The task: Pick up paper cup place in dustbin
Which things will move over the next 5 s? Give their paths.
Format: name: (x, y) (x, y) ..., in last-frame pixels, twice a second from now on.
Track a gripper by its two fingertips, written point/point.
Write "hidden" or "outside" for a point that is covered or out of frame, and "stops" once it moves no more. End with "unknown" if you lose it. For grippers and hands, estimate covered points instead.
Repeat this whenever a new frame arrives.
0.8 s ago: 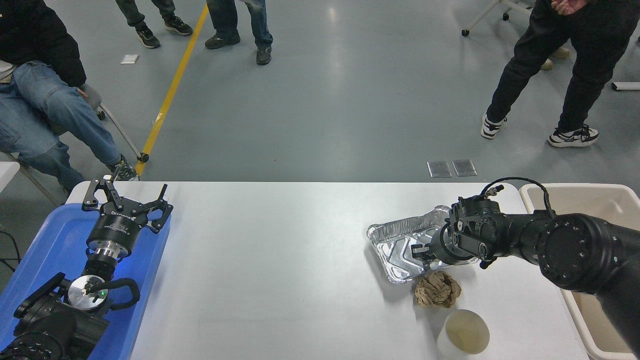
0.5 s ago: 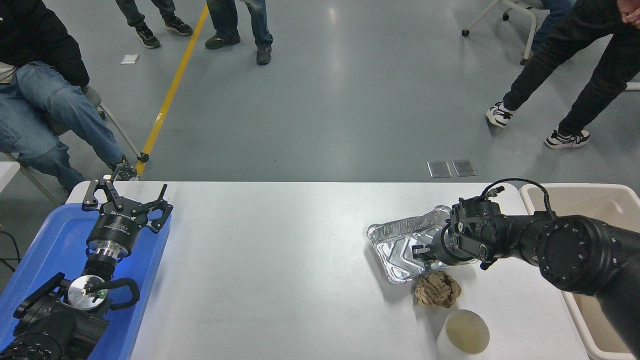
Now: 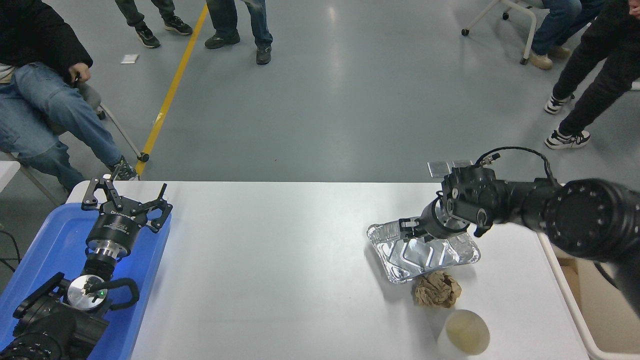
white paper cup: (463, 335) (463, 335) (463, 335) (463, 335) (463, 335) (463, 335) (463, 335) (466, 334) (476, 330) (508, 283) (550, 214)
robot's right gripper: (402, 241)/(439, 241) (424, 193)/(468, 190) (494, 176)/(552, 170) (513, 213)/(574, 208) (518, 282)/(573, 286) (495, 314)/(542, 321) (480, 328)/(526, 338) (493, 348)/(495, 348) (494, 343)/(494, 343) (532, 303)/(532, 303) (563, 216)/(563, 216)

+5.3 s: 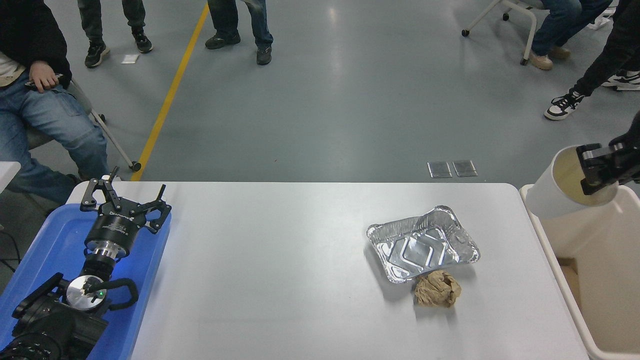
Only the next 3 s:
white paper cup: (570, 182) (632, 180) (629, 228) (596, 266) hidden hidden hidden
robot's right gripper: (593, 194)/(593, 194) outside outside (598, 269)/(635, 284) (578, 265)/(622, 287) (535, 200)/(583, 208) (426, 193)/(478, 193)

